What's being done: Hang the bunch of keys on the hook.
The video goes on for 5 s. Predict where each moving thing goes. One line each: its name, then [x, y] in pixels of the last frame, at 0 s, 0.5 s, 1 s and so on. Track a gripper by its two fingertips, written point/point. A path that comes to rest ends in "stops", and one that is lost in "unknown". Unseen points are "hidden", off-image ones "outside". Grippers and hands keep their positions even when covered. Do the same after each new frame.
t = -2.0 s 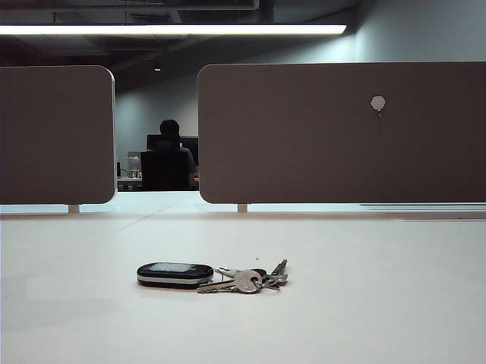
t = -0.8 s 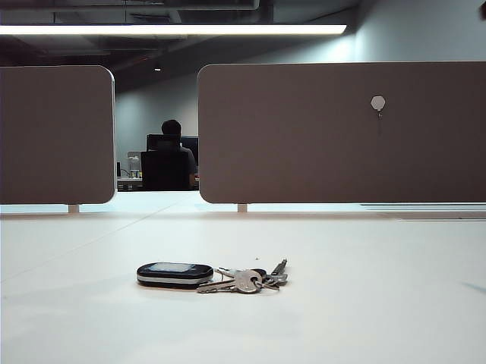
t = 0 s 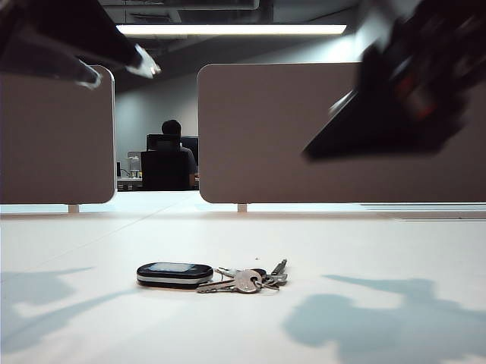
bunch of keys with black fob: [208, 278] [208, 278] [208, 278] [208, 276] [208, 276] [208, 276] [208, 276] [214, 261] [253, 150] [285, 101] [315, 68]
robot's left gripper: [98, 80]/[140, 65] [90, 98]/[136, 93] [77, 116]/[122, 117] [75, 116]/[121, 118] [74, 116]/[120, 118] [71, 115]/[118, 118] [69, 111]/[117, 114] [66, 111]/[114, 115] [64, 105]/[113, 109] [85, 46]/[139, 37] outside
robot's right gripper: [308, 148]/[340, 110] [250, 258]/[286, 203] [247, 310]/[278, 250] [262, 295]/[290, 241] [294, 288]/[299, 275] [283, 248]/[297, 216] [285, 294]/[298, 251] [277, 287]/[280, 277] [248, 103]/[250, 101] outside outside

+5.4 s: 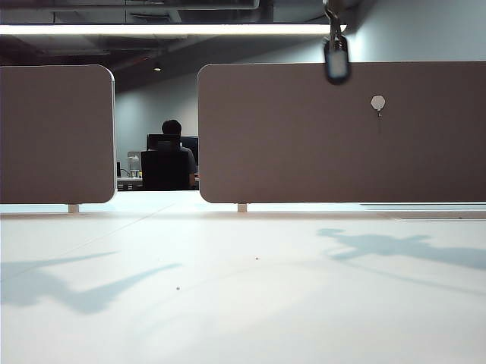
bunch of keys with black fob: [336, 45] [368, 76] [386, 94] [384, 118] [387, 138] [385, 139] [381, 151] [381, 151] [379, 150] [379, 141] [384, 136]
robot's left gripper: outside outside outside [262, 3]/outside [266, 34]/[311, 22] [264, 30]/[309, 18] [264, 28]/[308, 17] [264, 28]/[309, 16] [265, 32]/[309, 21] [265, 34]/[310, 22] [265, 38]/[309, 24]
robot's right gripper: outside [366, 34]/[368, 34] [391, 58]/[393, 58] [383, 83]/[384, 84] [383, 109]/[385, 109] [378, 108]/[380, 109] [380, 119]/[382, 120] [377, 118]/[379, 118] [372, 117]/[374, 117] [374, 107]/[376, 108] [381, 103]/[383, 103]

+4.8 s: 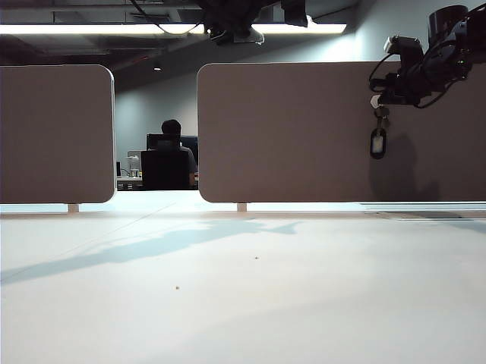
bunch of keys with black fob: [379, 134] [386, 139] [379, 143] [391, 159] [382, 155] [377, 145] [384, 147] [374, 149] [377, 145] [384, 141] [382, 145]
robot's left gripper: [266, 37]/[310, 24] [265, 38]/[309, 24] [265, 38]/[309, 24] [265, 39]/[309, 25] [265, 36]/[310, 24] [265, 39]/[310, 26] [265, 40]/[309, 28] [265, 39]/[309, 27] [268, 32]/[312, 19] [270, 26]/[313, 12] [270, 23]/[313, 9]
robot's right gripper: [377, 101]/[379, 101] [382, 107]/[384, 107] [375, 109]/[377, 109] [385, 123]/[386, 123] [385, 123]/[387, 123] [370, 110]/[371, 110] [377, 115]/[379, 116] [377, 122]/[378, 123] [373, 110]/[375, 110] [384, 110]/[386, 111] [387, 115]/[388, 116]

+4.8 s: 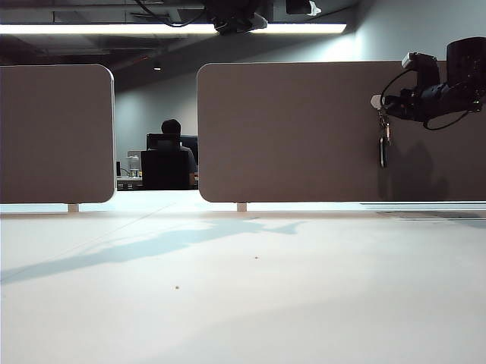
bunch of keys with black fob: [384, 142] [380, 149] stops
robot's left gripper: [269, 23]/[313, 9] [270, 26]/[314, 12] [268, 21]/[312, 6] outside outside outside [41, 67]/[44, 65] [36, 144]/[38, 143] [32, 164]/[34, 163] outside outside
robot's right gripper: [387, 111]/[389, 111] [386, 117]/[388, 117] [382, 115]/[402, 118] [381, 56]/[383, 57] outside outside outside outside outside outside outside

